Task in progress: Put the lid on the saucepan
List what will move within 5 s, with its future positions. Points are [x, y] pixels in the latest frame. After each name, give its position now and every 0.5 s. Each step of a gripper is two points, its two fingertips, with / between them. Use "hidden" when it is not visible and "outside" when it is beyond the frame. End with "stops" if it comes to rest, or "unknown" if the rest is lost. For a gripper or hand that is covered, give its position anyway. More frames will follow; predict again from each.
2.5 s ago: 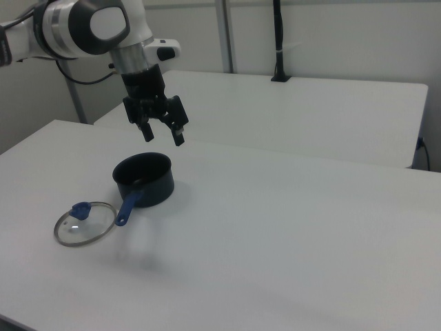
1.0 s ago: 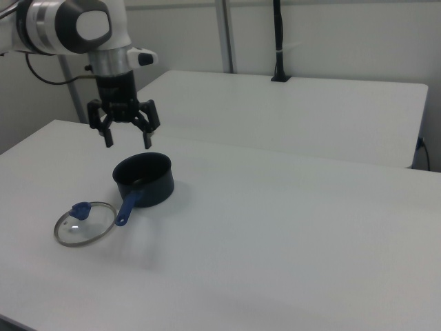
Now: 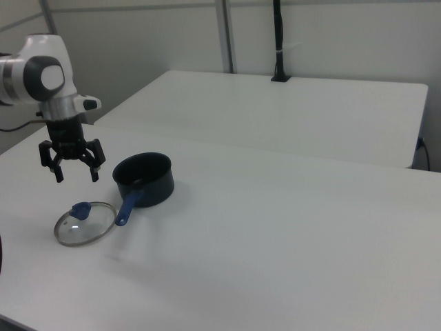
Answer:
gripper: [95, 181]/[63, 182] [100, 197]/[70, 197] [97, 200]/[68, 199] [98, 207]/[70, 206] [98, 207]/[69, 207] [94, 212]/[66, 213] [98, 209]/[71, 210] [99, 209]/[73, 210] [98, 210]/[73, 211] [97, 211]/[73, 212] [94, 211]/[74, 212]

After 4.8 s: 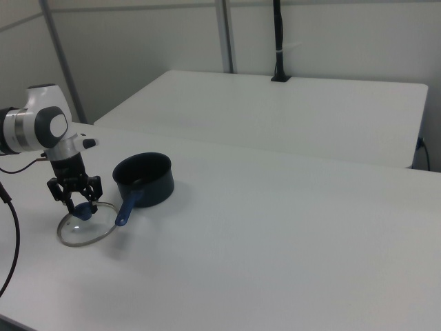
glass lid with blue knob: [87, 224] [87, 224] [87, 224] [88, 224] [88, 224] [88, 224] [87, 219] [86, 212] [86, 201] [99, 183] [112, 165]
gripper: [95, 212]/[74, 213] [93, 208]/[73, 209] [93, 206]/[70, 207] [94, 210]/[68, 211] [97, 215]/[72, 216] [95, 215]/[77, 215] [95, 214]/[77, 215] [92, 204]/[73, 204] [91, 193]/[72, 194] [100, 175]/[82, 175] [117, 160]/[100, 157]

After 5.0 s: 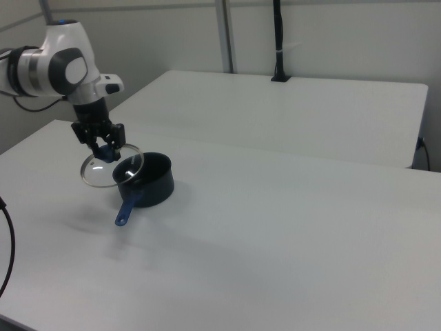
glass lid with blue knob: [112, 165] [125, 163] [133, 162] [137, 162] [141, 162] [140, 163] [140, 165] [139, 166] [137, 167] [135, 168] [133, 171]
dark saucepan with blue handle: [143, 183] [143, 183] [143, 183] [143, 183] [143, 183] [142, 182] [141, 182] [140, 183] [138, 184] [137, 185] [135, 187]
gripper: [118, 159]/[100, 157] [130, 160]/[115, 155] [139, 154]/[126, 149] [143, 160]/[130, 154] [143, 159]/[131, 153] [143, 160]/[130, 154] [144, 162]/[132, 156] [144, 162]/[131, 156] [143, 162]/[130, 157] [139, 165]/[126, 160] [136, 167]/[123, 163]

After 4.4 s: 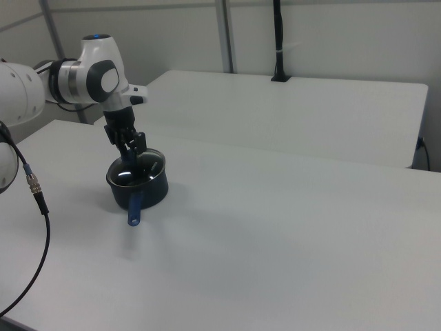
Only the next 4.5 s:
glass lid with blue knob: [136, 168] [133, 170] [131, 173] [129, 175] [126, 177] [124, 179] [121, 182] stops
dark saucepan with blue handle: [137, 184] [135, 186] [133, 189] [131, 191] [128, 194] [126, 196] [123, 199] stops
gripper: [140, 164]/[127, 159] [136, 167]/[123, 162] [135, 168]/[122, 164] [132, 170]/[119, 166] [131, 171]/[118, 167] [125, 176]/[113, 172] [121, 180]/[109, 175] [125, 181]/[107, 173] [126, 161]/[105, 153] [120, 139]/[91, 134]

